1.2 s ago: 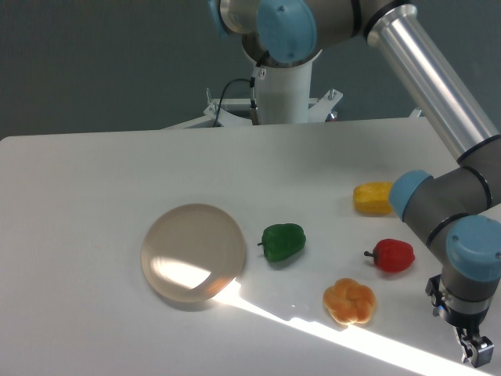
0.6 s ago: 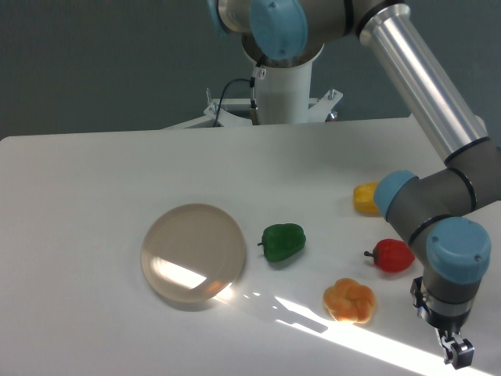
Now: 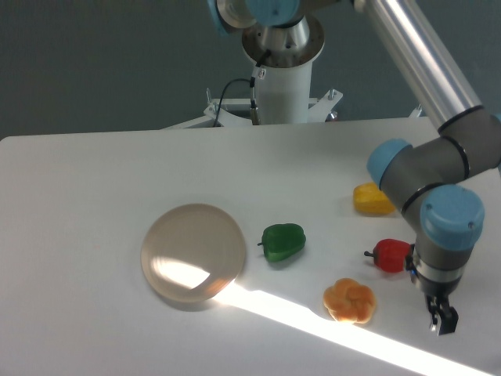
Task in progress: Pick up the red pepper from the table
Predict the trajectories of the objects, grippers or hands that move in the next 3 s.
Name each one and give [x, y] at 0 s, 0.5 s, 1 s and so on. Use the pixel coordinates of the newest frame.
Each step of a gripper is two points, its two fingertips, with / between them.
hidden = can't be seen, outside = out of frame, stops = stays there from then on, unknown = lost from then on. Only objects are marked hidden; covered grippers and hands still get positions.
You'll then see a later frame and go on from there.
gripper: [435, 325]/[416, 281] [423, 288]/[412, 246] [412, 278]/[401, 238] [407, 277]/[397, 238] [404, 275]/[394, 236] [400, 274]/[391, 236] [401, 266]/[396, 248]

